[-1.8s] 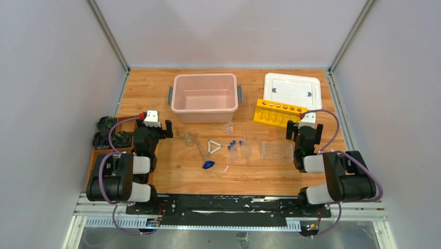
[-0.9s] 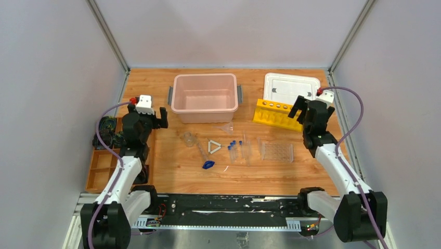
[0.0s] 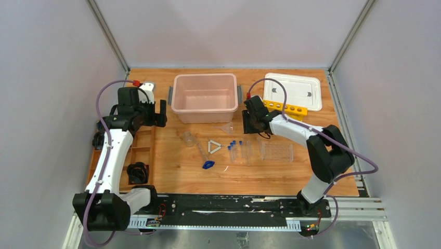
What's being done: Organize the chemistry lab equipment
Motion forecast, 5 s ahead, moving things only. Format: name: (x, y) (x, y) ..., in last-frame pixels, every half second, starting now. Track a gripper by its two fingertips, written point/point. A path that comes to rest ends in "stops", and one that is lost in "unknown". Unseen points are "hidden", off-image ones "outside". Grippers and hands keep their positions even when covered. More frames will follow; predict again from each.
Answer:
long clear test tube: (246, 147) (246, 147) (246, 147) (239, 145) (217, 136) (200, 126) (195, 123) (190, 121) (191, 125) (213, 117) (250, 108)
robot's left gripper: (146, 116)/(167, 119) (148, 119)/(168, 122) (151, 117)/(170, 122) (159, 118)/(176, 123) (185, 113)/(196, 121) (192, 118)/(201, 125) (195, 123)/(200, 127) (196, 124)/(198, 126) (195, 127)/(196, 129) (188, 123)/(199, 134) (178, 116)/(194, 126)
robot's right gripper: (245, 130)/(252, 130) (243, 134)/(248, 134) (243, 133)/(246, 133) (240, 125)/(242, 125) (211, 102)/(214, 102) (196, 96)/(199, 96) (195, 92)/(198, 92) (194, 97)/(208, 98) (191, 106)/(200, 106) (204, 104)/(207, 104) (280, 77)/(284, 78)

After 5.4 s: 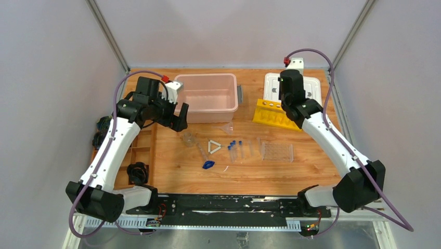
robot's right gripper: (287, 88)/(291, 88) (285, 88)/(289, 89) (284, 86)/(287, 87) (283, 85)/(287, 86) (281, 90)/(285, 90) (279, 96)/(283, 96) (275, 98)/(288, 99) (279, 92)/(286, 93) (247, 133)/(250, 133) (247, 144)/(252, 144) (250, 144)/(251, 144)

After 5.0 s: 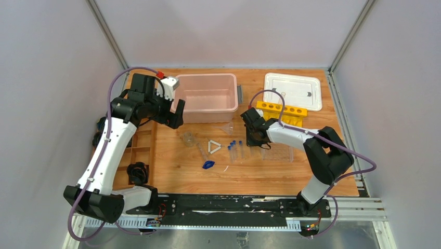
short clear test tube: (250, 147) (249, 142) (214, 123) (199, 121) (195, 121) (194, 120) (193, 120) (191, 122) (194, 124) (224, 120) (266, 116)
robot's left gripper: (164, 114)/(183, 122) (166, 114)/(184, 123) (178, 118)/(192, 126) (190, 124)/(198, 133) (194, 124)/(199, 129) (195, 122)/(197, 123) (196, 124)/(197, 125) (195, 126)/(196, 127) (194, 128)/(195, 130) (183, 122)/(196, 131) (176, 121)/(192, 129)
robot's right gripper: (250, 144)/(252, 144) (247, 135)/(247, 135) (214, 116)/(214, 116) (198, 115)/(198, 115) (195, 112)/(195, 112) (194, 112)/(194, 112) (193, 114)/(193, 114) (189, 109)/(197, 109) (188, 117)/(191, 116) (227, 105)/(228, 105) (269, 104)/(270, 104)

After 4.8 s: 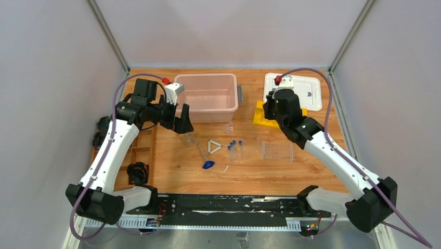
robot's right gripper: (266, 105)/(267, 105) (272, 101)/(273, 101) (270, 99)/(271, 99) (271, 102)/(272, 102) (271, 104)/(272, 104) (270, 105)/(271, 105) (269, 106)/(270, 106) (267, 106)/(268, 106) (269, 107)/(270, 107) (262, 112)/(272, 112) (249, 136)/(258, 136)

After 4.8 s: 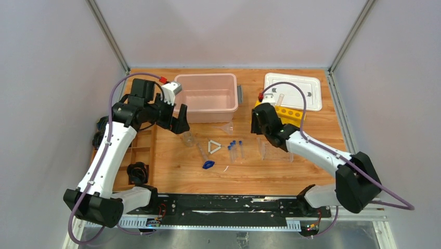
short clear test tube: (260, 146) (260, 146) (258, 146) (253, 144) (232, 129) (212, 122) (196, 119) (191, 119) (188, 121) stops
robot's left gripper: (173, 120)/(189, 128) (172, 119)/(189, 127) (172, 119)/(189, 127) (172, 119)/(189, 127) (174, 118)/(190, 128) (189, 121)/(197, 128) (195, 124)/(198, 127) (195, 123)/(197, 124) (190, 128)/(191, 131) stops
robot's right gripper: (252, 125)/(259, 125) (250, 141)/(259, 141) (251, 141)/(257, 141) (249, 140)/(249, 140) (235, 120)/(235, 120) (204, 114)/(204, 114) (194, 108)/(194, 108) (190, 106)/(196, 105) (184, 108)/(193, 106) (193, 104)/(203, 102) (185, 115)/(191, 113)

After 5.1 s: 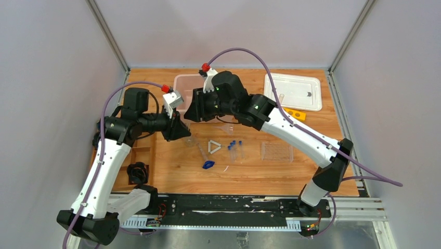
short clear test tube: (188, 124) (188, 124) (203, 119) (268, 120) (286, 120) hidden hidden hidden hidden hidden hidden
robot's left gripper: (190, 131)/(191, 133) (189, 130)/(191, 133) (184, 124)/(195, 138) (179, 121)/(193, 132) stops
robot's right gripper: (185, 116)/(190, 114) (184, 120)/(189, 118) (196, 116)/(197, 116) (280, 109)/(281, 109) (294, 113)/(295, 114) (293, 114)/(294, 115) (293, 114)/(294, 114) (292, 114)/(293, 114) (291, 115)/(292, 115) (289, 120)/(290, 120) (297, 119)/(298, 120)

